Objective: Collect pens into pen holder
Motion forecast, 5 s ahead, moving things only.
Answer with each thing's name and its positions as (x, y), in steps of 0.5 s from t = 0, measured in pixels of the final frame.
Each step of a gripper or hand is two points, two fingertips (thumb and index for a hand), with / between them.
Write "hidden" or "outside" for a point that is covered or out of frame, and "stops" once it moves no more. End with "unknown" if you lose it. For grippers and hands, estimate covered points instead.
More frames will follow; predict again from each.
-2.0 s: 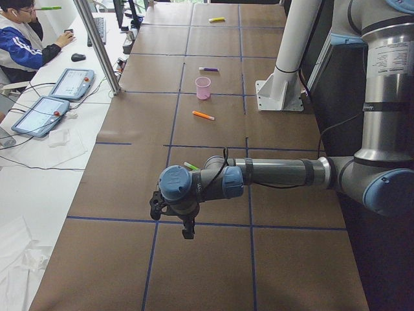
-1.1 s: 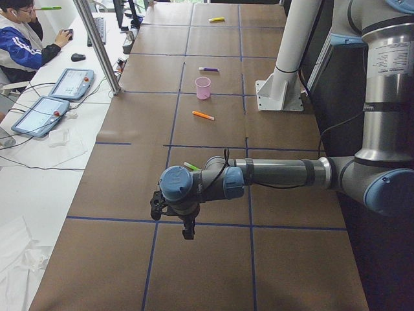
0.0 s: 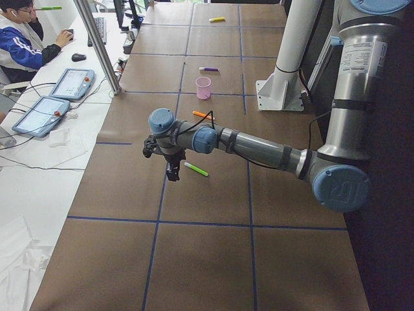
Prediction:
green pen: (196, 169) (196, 169) (196, 169) (196, 169) (196, 169) (196, 169) (198, 168) (196, 144) (194, 104) hidden hidden
hand on the left: (67, 32)/(72, 34) (67, 33)/(72, 35) (64, 34)/(70, 35) (62, 34)/(66, 35) (61, 34)/(65, 36) (61, 34)/(65, 35) (62, 33)/(67, 35) (45, 27)/(49, 27) (16, 16)/(20, 16) (26, 20)/(30, 17) (45, 26)/(47, 21)
hand on the right: (31, 11)/(34, 8) (31, 11)/(34, 8) (31, 11)/(33, 8) (31, 11)/(33, 8) (30, 11)/(33, 8) (30, 11)/(33, 8) (30, 11)/(33, 8) (26, 11)/(28, 7) (19, 10)/(19, 7) (16, 10)/(15, 6) (14, 10)/(13, 6)
robot's left gripper: (177, 181)/(183, 162) (180, 164)/(185, 148) (182, 169)/(186, 154) (183, 170)/(186, 156) (185, 170)/(188, 157) (188, 171)/(190, 161) (190, 170)/(191, 167) (189, 155)/(190, 153) (184, 107)/(185, 104) (184, 78)/(184, 75) (183, 66)/(184, 63)

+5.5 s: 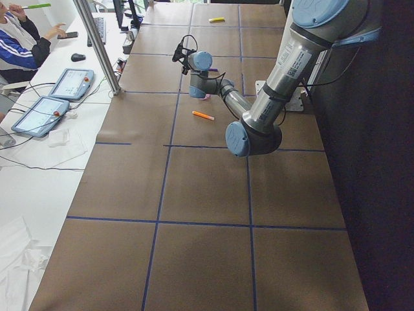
hand on the left: (63, 32)/(65, 24) (62, 32)/(65, 27) (61, 32)/(64, 30) (57, 32)/(62, 32) (42, 27)/(46, 26) (28, 23)/(30, 19) (27, 23)/(32, 21) (27, 25)/(32, 24) (27, 33)/(31, 31) (21, 29)/(22, 27) (14, 22)/(12, 20)
robot's left gripper: (184, 65)/(186, 62) (185, 67)/(186, 65) (190, 71)/(192, 69) (190, 74)/(193, 69) (185, 80)/(193, 67) (181, 87)/(188, 73) (182, 104)/(188, 89) (184, 120)/(191, 104) (185, 123)/(193, 108) stops
robot's right gripper: outside outside outside outside outside outside (206, 4)/outside (212, 13)/(211, 8) (214, 20)/(212, 15) (215, 22)/(212, 17) (215, 23)/(213, 19)

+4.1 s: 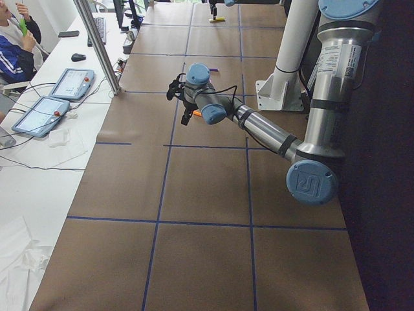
yellow pen: (217, 19) (217, 19) (217, 19) (216, 19) (210, 15) (203, 11) (192, 12) (181, 13) (188, 30) (197, 49) (202, 64)
hand on the left: (27, 34)/(30, 32) (20, 28)/(20, 26) (13, 21)/(10, 19) (7, 16)/(3, 14) (14, 19)/(12, 16) (20, 22)/(21, 18) (45, 28)/(49, 25) (71, 34)/(76, 32) (71, 33)/(76, 31) (69, 31)/(73, 29) (68, 30)/(71, 28)
hand on the right: (19, 8)/(16, 4) (19, 8)/(16, 3) (19, 8)/(17, 3) (19, 8)/(17, 3) (19, 8)/(18, 3) (20, 8)/(18, 3) (23, 8)/(22, 3) (26, 8)/(26, 3) (28, 9)/(29, 4) (29, 9)/(31, 4) (30, 9)/(32, 5)
robot's right gripper: (214, 21)/(212, 16) (215, 22)/(213, 17) (215, 23)/(214, 20) (214, 22)/(214, 21) (210, 21)/(210, 20) (199, 13)/(199, 12) (186, 3)/(185, 3) (175, 10)/(174, 10) (183, 33)/(182, 32) (198, 52)/(196, 51) (198, 64)/(196, 63)

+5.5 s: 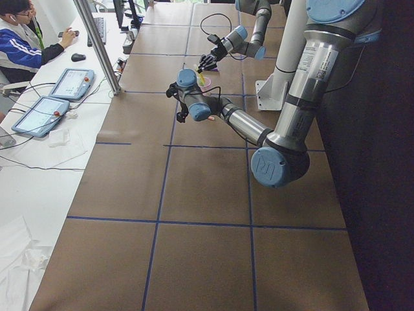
orange pen: (203, 115) (203, 115) (203, 115) (203, 115) (203, 115) (203, 115) (203, 115) (203, 115) (203, 115) (203, 115) (199, 101)
yellow pen: (200, 75) (203, 80) (205, 85) hidden hidden hidden hidden hidden hidden hidden hidden
robot's left gripper: (184, 122)/(195, 110) (184, 122)/(194, 111) (187, 118)/(197, 107) (191, 113)/(201, 101) (193, 112)/(201, 101) (195, 116)/(203, 105) (196, 118)/(203, 109) (197, 117)/(203, 108) (197, 118)/(202, 111) (199, 116)/(201, 114) (195, 106)/(196, 104)
robot's right gripper: (197, 73)/(196, 71) (199, 74)/(195, 71) (203, 68)/(195, 62) (199, 61)/(193, 52) (192, 46)/(190, 39) (190, 40)/(189, 33) stops

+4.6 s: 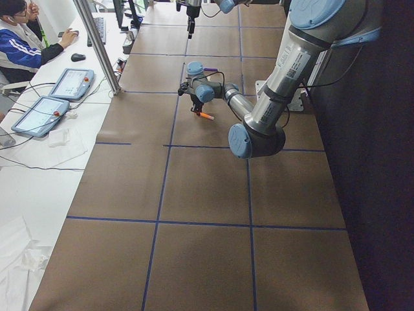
orange pen: (203, 115) (198, 97) (194, 83) (195, 81) (197, 79) (198, 80) (200, 82) (202, 84) hidden hidden (202, 85)
hand on the left: (69, 30)/(72, 28) (69, 31)/(74, 30) (69, 31)/(75, 32) (69, 31)/(75, 31) (69, 31)/(74, 31) (69, 31)/(74, 31) (69, 31)/(74, 31) (69, 31)/(74, 31) (69, 31)/(74, 31) (65, 31)/(70, 30) (57, 31)/(61, 29)
robot's left gripper: (199, 115)/(200, 113) (193, 100)/(194, 98) (185, 78)/(187, 76) (185, 68)/(187, 66) (190, 71)/(192, 69) (197, 70)/(200, 68) (198, 72)/(207, 64) (195, 72)/(206, 61) (186, 72)/(196, 60) (180, 82)/(189, 68) (179, 92)/(187, 77)
robot's right gripper: (190, 39)/(189, 32) (191, 40)/(190, 33) (191, 40)/(190, 33) (191, 40)/(190, 33) (191, 39)/(190, 33) (191, 40)/(190, 33) (191, 40)/(190, 33) (192, 41)/(191, 34) (196, 53)/(195, 45) (199, 63)/(198, 55) (203, 69)/(203, 60)

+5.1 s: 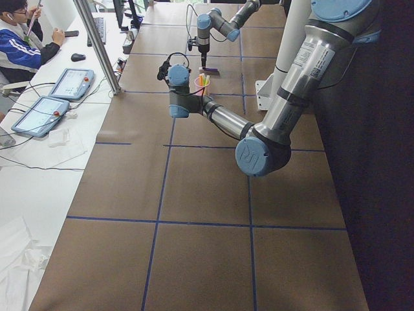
purple pen: (208, 69) (208, 69) (208, 69) (207, 68) (205, 66) (199, 62) (194, 58) (193, 63) (193, 67) (193, 72) (196, 78)
robot's left gripper: (179, 93)/(187, 78) (176, 96)/(184, 81) (176, 96)/(184, 81) (176, 96)/(184, 81) (176, 96)/(184, 81) (176, 96)/(184, 81) (175, 97)/(184, 82) (175, 99)/(183, 84) (175, 104)/(183, 88) stops
robot's right gripper: (204, 70)/(204, 61) (208, 73)/(208, 65) (208, 73)/(208, 67) (207, 72)/(207, 67) (204, 68)/(204, 66) (196, 59)/(196, 58) (191, 59)/(190, 58) (191, 57)/(191, 56) (192, 66)/(191, 64) (191, 73)/(190, 72) (193, 75)/(192, 74)

